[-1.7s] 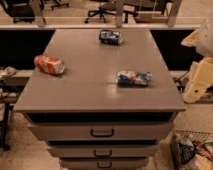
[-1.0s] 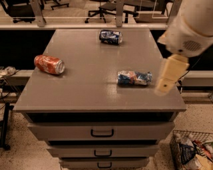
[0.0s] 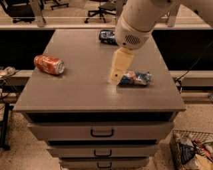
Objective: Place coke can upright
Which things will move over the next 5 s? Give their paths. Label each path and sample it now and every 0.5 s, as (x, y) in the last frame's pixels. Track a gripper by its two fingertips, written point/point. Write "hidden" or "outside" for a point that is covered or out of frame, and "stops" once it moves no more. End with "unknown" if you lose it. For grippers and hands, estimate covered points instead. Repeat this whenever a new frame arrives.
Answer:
red coke can: (50, 64) (50, 64) (50, 64) (50, 64) (50, 64) (50, 64) (50, 64) (50, 64) (51, 63) (53, 60) (55, 57)
robot gripper: (113, 83)/(118, 38) (105, 81)/(110, 37) (87, 76)/(94, 36) (64, 69)/(73, 35) (52, 69)/(62, 37) (46, 72)/(56, 42) (40, 74)/(51, 46) (42, 74)/(53, 51) (47, 71)/(54, 55) (48, 67)/(55, 53) (50, 64)/(57, 50)

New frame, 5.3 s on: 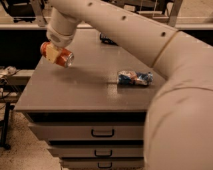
red coke can: (57, 54) (70, 46) (84, 39) (101, 32) (102, 31) (109, 35) (122, 43) (127, 48) (130, 49) (133, 51) (134, 52)
robot gripper: (51, 61)/(59, 48) (64, 53)/(71, 40) (76, 44)/(84, 32) (93, 37)/(100, 24) (94, 36)/(101, 23) (102, 40)/(109, 27) (116, 47)/(122, 35) (120, 50)/(126, 40) (124, 52)/(131, 43) (126, 56)/(134, 46) (129, 62)/(138, 44)

